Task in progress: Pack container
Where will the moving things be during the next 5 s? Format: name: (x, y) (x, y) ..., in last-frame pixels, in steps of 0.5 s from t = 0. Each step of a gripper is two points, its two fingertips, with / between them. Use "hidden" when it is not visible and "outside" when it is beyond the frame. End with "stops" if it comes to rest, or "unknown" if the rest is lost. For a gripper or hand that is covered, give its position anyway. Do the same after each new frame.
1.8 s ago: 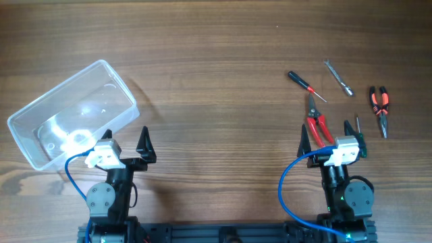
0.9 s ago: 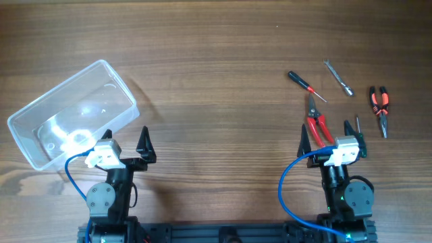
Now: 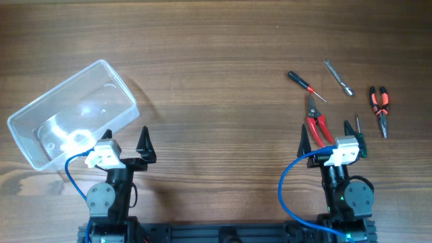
clear plastic container: (73, 115) (73, 115) (73, 115) (73, 115) (73, 115) (73, 115) (73, 115) (66, 100) (98, 84) (150, 82) (204, 83)
left gripper: (109, 130)/(145, 126) (109, 130)/(145, 126) (110, 128)/(147, 129) (110, 126)/(149, 134) (70, 119)/(102, 127) (30, 112)/(55, 121) (18, 124)/(41, 124) (25, 128)/(38, 126) (55, 111)/(63, 109) (101, 100)/(109, 98) (150, 91)/(159, 89)
right gripper: (304, 124)/(346, 120) (302, 124)/(342, 121) (300, 130)/(325, 118) (298, 142)/(300, 112) (298, 140)/(300, 110) (298, 138)/(300, 109) (298, 139)/(300, 110) (299, 141)/(300, 112) (300, 131)/(303, 103) (305, 129)/(310, 100) (312, 128)/(318, 99)

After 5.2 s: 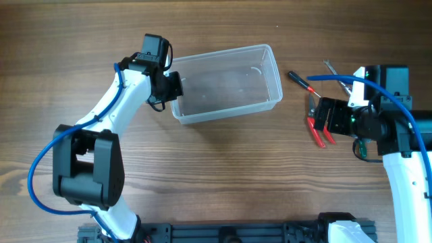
clear plastic container: (225, 84) (225, 84) (225, 84) (219, 81) stops
left gripper: (170, 88)/(180, 86) (169, 85)/(179, 84) (168, 74)/(178, 73) (167, 65)/(174, 71) (175, 62)/(175, 85) (92, 85)/(111, 107) (90, 90)/(109, 111) stops
right gripper: (315, 128)/(321, 99) (315, 130)/(321, 101) (315, 131)/(321, 102) (315, 132)/(320, 103) (315, 132)/(320, 104) (319, 128)/(325, 100) (252, 101)/(244, 80) (246, 103)/(236, 85) (246, 108)/(234, 93) (245, 108)/(234, 93) (251, 101)/(243, 84)

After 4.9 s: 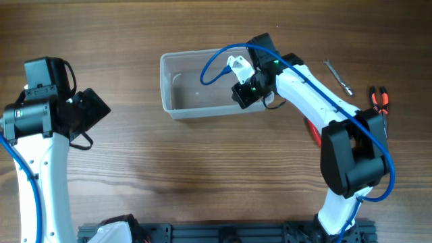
black and red screwdriver: hidden hidden (306, 86) (306, 86) (307, 86) (308, 86) (291, 77) (227, 77) hidden (218, 82) (218, 82)
left gripper: (90, 89)/(109, 110) (91, 88)/(110, 110) (91, 87)/(111, 109) (92, 82)/(111, 105) (91, 80)/(110, 103) (91, 80)/(110, 103) (91, 80)/(110, 103) (91, 80)/(110, 103) stops
right gripper: (243, 107)/(234, 91) (284, 78)/(279, 54) (315, 58)/(313, 31) (308, 78)/(301, 62) (295, 93)/(292, 78) (301, 88)/(302, 80) (287, 77)/(291, 73) (226, 85)/(228, 78) (216, 95)/(217, 86) (350, 88)/(351, 54) (316, 136)/(316, 111)

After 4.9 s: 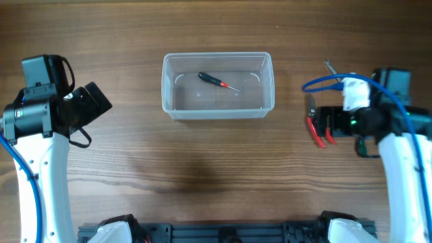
red-handled snips: (319, 123) (319, 123) (319, 123) (319, 123) (319, 122) (319, 122) (274, 100) (228, 83) (229, 93) stops
right gripper: (317, 135)/(319, 109) (309, 139)/(306, 118) (303, 143)/(297, 125) (302, 142)/(297, 125) (306, 136)/(302, 119) (312, 133)/(311, 117) (276, 114)/(277, 100) (237, 99)/(240, 86) (322, 72)/(317, 51) (351, 75)/(344, 56) (340, 94)/(335, 80)

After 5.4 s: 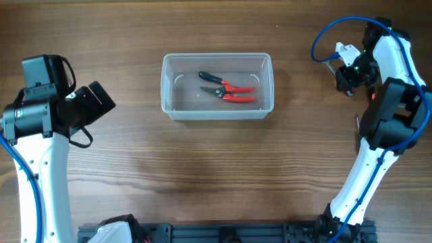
silver wrench: (339, 78) (340, 78) (341, 77) (343, 71) (306, 64) (208, 69) (215, 91) (210, 91) stops
right gripper: (343, 90)/(342, 78) (343, 86)/(346, 81) (343, 85)/(348, 81) (345, 79)/(350, 76) (312, 74)/(316, 71) (221, 80)/(224, 75) (223, 97)/(225, 90) (286, 82)/(288, 65) (372, 78)/(374, 52) (352, 110)/(353, 89) (351, 110)/(352, 88)

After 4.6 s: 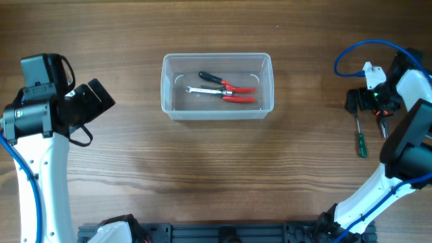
orange and black pliers: (380, 111) (380, 111) (377, 115) (375, 115) (305, 106) (234, 97) (218, 104) stops
right gripper: (349, 112)/(350, 91) (351, 109)/(352, 88) (365, 111)/(365, 92) (367, 111)/(368, 99) (300, 105)/(301, 94) (233, 98)/(234, 89) (220, 96)/(222, 82) (321, 83)/(319, 54) (341, 147)/(340, 119) (337, 139)/(334, 115) (344, 144)/(339, 123)

